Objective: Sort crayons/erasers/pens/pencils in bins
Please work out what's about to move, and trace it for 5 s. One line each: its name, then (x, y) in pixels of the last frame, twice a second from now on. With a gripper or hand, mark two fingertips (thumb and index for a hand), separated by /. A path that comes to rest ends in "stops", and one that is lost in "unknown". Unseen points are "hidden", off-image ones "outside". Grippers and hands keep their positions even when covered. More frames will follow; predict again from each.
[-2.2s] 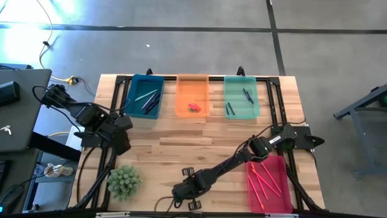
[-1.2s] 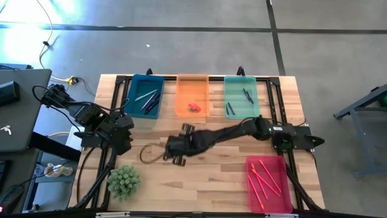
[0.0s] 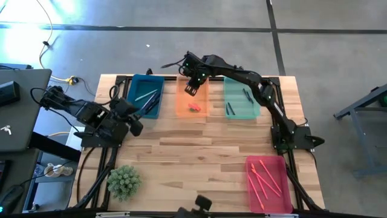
robot's left gripper: (141, 110)/(144, 114) (148, 99)/(152, 103) (148, 90)/(152, 93) (150, 92)/(153, 96) (152, 95)/(155, 98) (156, 105)/(158, 109) (152, 114)/(152, 115) (154, 119)/(154, 119) stops
robot's right gripper: (191, 87)/(192, 85) (192, 93)/(193, 91) (191, 98)/(192, 96) (191, 99)/(193, 96) (192, 95)/(194, 90) (190, 84)/(192, 79) (188, 81)/(190, 75) (192, 80)/(195, 74) (208, 76)/(210, 69) (236, 82)/(237, 73) (253, 86)/(254, 77)

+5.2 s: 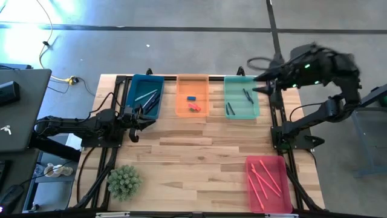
human hand: outside outside outside outside outside outside outside outside (1, 191)/(8, 185) (3, 194)/(12, 189) (5, 197)/(16, 193)
robot's right gripper: (253, 89)/(254, 80) (241, 108)/(241, 100) (243, 122)/(243, 116) (244, 126)/(244, 121) stops

